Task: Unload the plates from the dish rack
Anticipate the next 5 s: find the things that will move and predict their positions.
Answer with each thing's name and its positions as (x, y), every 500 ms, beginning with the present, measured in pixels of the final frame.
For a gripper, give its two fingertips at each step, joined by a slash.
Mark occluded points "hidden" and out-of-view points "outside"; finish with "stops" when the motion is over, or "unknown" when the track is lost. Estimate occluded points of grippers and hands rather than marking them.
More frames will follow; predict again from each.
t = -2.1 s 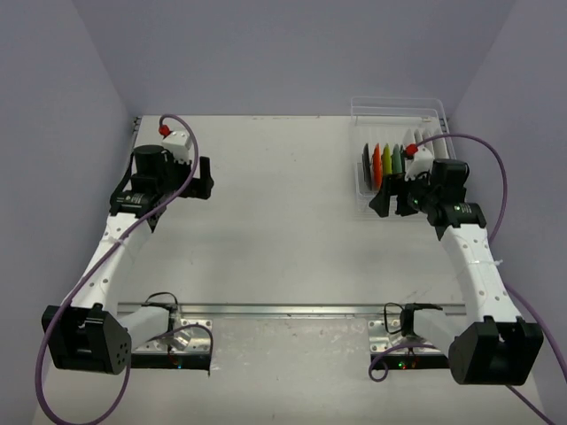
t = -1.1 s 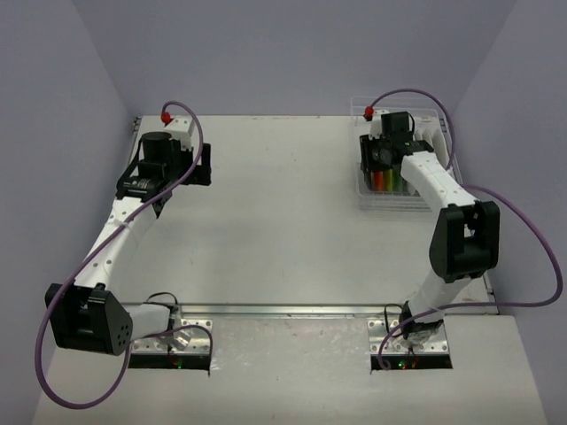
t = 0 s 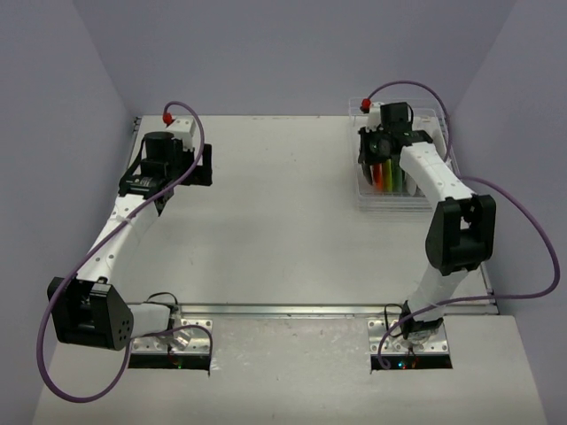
black plate: (366, 161) (345, 146) (299, 166) (277, 184) (268, 189) (255, 183) (225, 160) (204, 148) (193, 144) stops
robot's left gripper: (180, 166)/(211, 172) (194, 160)/(223, 165) (228, 165)/(245, 170) (241, 186)/(250, 188) (249, 196)/(249, 196) (220, 177)/(220, 177) (202, 158)/(202, 158) (193, 158)/(193, 158) (178, 157)/(181, 154) (172, 161)/(178, 157) (164, 133)/(182, 129)
robot's right gripper: (360, 160)/(361, 160) (353, 140)/(354, 140) (307, 194)/(307, 194) (285, 202)/(285, 202) (283, 209)/(283, 208) (285, 208)/(280, 188) (315, 186)/(328, 157) (343, 188)/(369, 167) (345, 184)/(373, 168) (350, 167)/(380, 155) (369, 158)/(384, 154)

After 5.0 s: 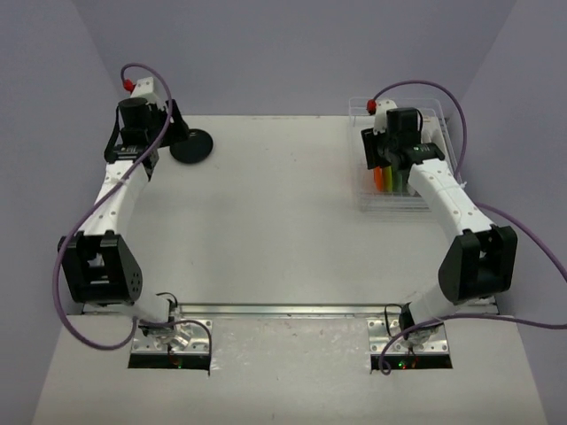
orange plate: (377, 166) (377, 166) (377, 166) (375, 153) (365, 147) (334, 165) (316, 186) (306, 197) (303, 199) (296, 199) (246, 171)
robot's left gripper: (165, 131)/(185, 127) (174, 140)/(200, 139) (177, 143)/(203, 142) (178, 148)/(207, 146) (205, 152)/(228, 151) (223, 161)/(235, 161) (255, 183)/(265, 187) (267, 183)/(277, 188) (277, 193)/(281, 195) (282, 199)/(283, 199) (214, 169)/(214, 169)
robot's right gripper: (369, 158)/(383, 154) (370, 162)/(382, 161) (372, 165)/(376, 165) (381, 156)/(381, 156) (365, 137)/(365, 137) (321, 182)/(321, 182) (323, 203)/(323, 203) (318, 214)/(318, 214) (314, 216)/(314, 216) (312, 223)/(311, 219) (317, 220)/(314, 199)

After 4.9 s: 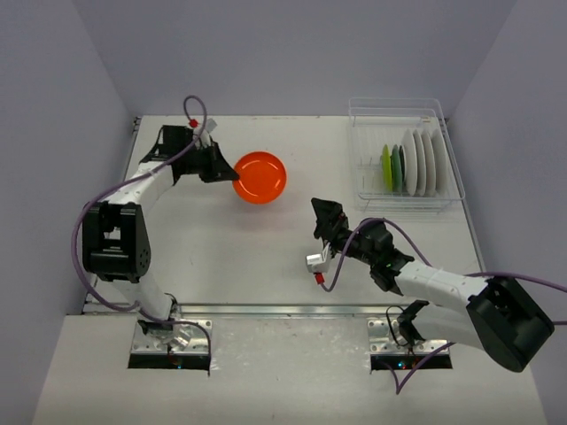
orange plate: (260, 177) (193, 146) stops
lime green plate: (386, 167) (386, 167) (386, 167) (386, 167) (386, 167) (386, 167) (386, 167) (386, 167) (385, 156) (374, 145) (332, 153)
robot's left gripper: (239, 177)/(239, 177) (174, 152)/(174, 152) (172, 151)/(172, 151) (168, 153)/(176, 147) (166, 150)/(182, 145) (174, 133)/(196, 133) (187, 142)/(208, 144) (189, 143)/(210, 144) (191, 143)/(213, 145) (194, 139)/(215, 141) (228, 139)/(243, 143)
robot's right gripper: (315, 221)/(311, 202) (316, 189)/(327, 159) (320, 193)/(338, 165) (324, 184)/(347, 160) (351, 166)/(381, 155) (377, 168)/(392, 167) (379, 164)/(391, 163) (384, 162)/(387, 162) (384, 150)/(384, 150) (373, 138)/(373, 138) (319, 196)/(319, 196)

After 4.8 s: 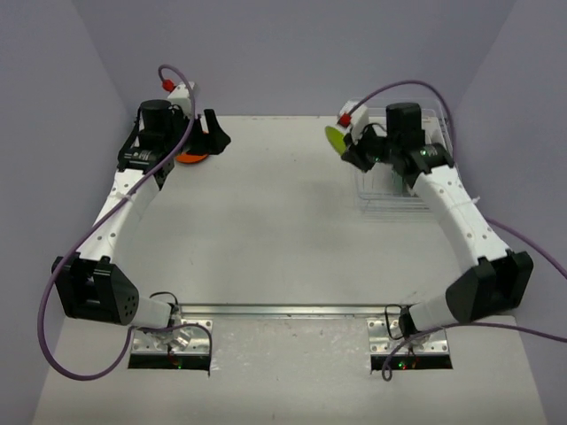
lime green plate: (340, 144) (320, 165) (304, 183) (303, 188) (278, 177) (210, 140) (182, 138) (187, 141) (190, 145) stops
robot's left gripper: (210, 137)/(229, 139) (265, 169)/(275, 175) (274, 186)/(281, 190) (281, 184)/(284, 186) (264, 175)/(264, 175) (185, 143)/(185, 143) (167, 147)/(167, 147) (170, 144)/(172, 143) (166, 140)/(177, 136) (196, 118)/(213, 122) (197, 125)/(215, 128)
robot's right gripper: (342, 156)/(342, 156) (315, 213)/(315, 213) (312, 207)/(312, 207) (312, 215)/(312, 215) (311, 216)/(307, 194) (313, 193)/(319, 163) (316, 193)/(324, 162) (317, 191)/(328, 160) (331, 160)/(353, 134) (381, 151)/(392, 147) (387, 159)/(396, 157)

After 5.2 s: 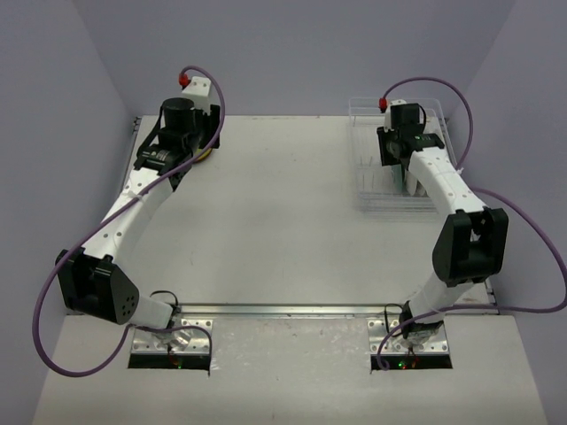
blue patterned plate: (396, 168) (396, 168) (396, 168) (396, 167) (395, 152) (385, 146) (337, 145) (302, 185) (285, 189) (280, 189) (230, 155)
robot's left gripper: (198, 125)/(215, 129) (199, 130)/(216, 134) (200, 129)/(218, 132) (201, 132)/(218, 135) (201, 132)/(218, 135) (196, 133)/(229, 139) (204, 135)/(233, 138) (235, 151)/(254, 158) (256, 175)/(267, 181) (266, 183)/(266, 183) (188, 147)/(188, 147)
robot's right gripper: (388, 158)/(397, 157) (395, 161)/(403, 160) (393, 165)/(401, 164) (399, 162)/(399, 162) (399, 145)/(400, 145) (383, 140)/(383, 140) (345, 155)/(345, 155) (312, 212)/(312, 212) (300, 212)/(300, 212) (302, 215)/(302, 214) (311, 206)/(310, 180)

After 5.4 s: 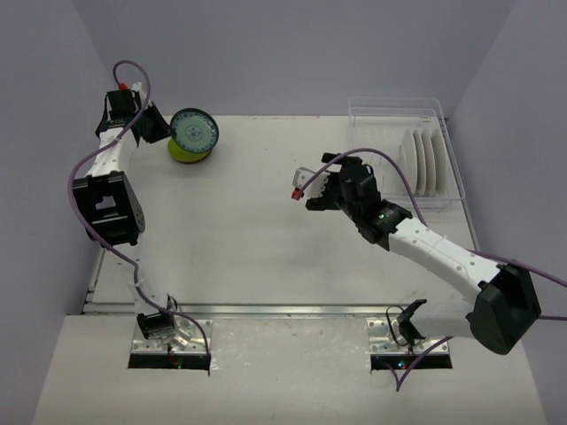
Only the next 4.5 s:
blue patterned plate: (194, 130) (191, 140) (190, 143) (190, 143) (190, 143) (190, 143) hidden hidden hidden (190, 143)
white plate with green and red rim: (409, 162) (409, 162) (409, 162) (409, 162) (409, 162) (409, 162) (408, 162) (407, 153) (361, 162) (312, 173)
robot's left gripper: (174, 132)/(174, 132) (173, 145)/(173, 145) (165, 144)/(173, 139) (167, 133)/(182, 131) (199, 130)/(217, 133) (200, 134)/(219, 136) (203, 138)/(221, 140) (196, 138)/(228, 142) (200, 142)/(230, 144) (212, 145)/(230, 145)
robot's right gripper: (326, 186)/(338, 156) (336, 194)/(354, 167) (337, 181)/(360, 157) (369, 162)/(400, 153) (396, 159)/(417, 159) (398, 158)/(416, 156) (403, 164)/(408, 164) (404, 153)/(405, 153) (403, 118)/(404, 118) (316, 177)/(316, 176)

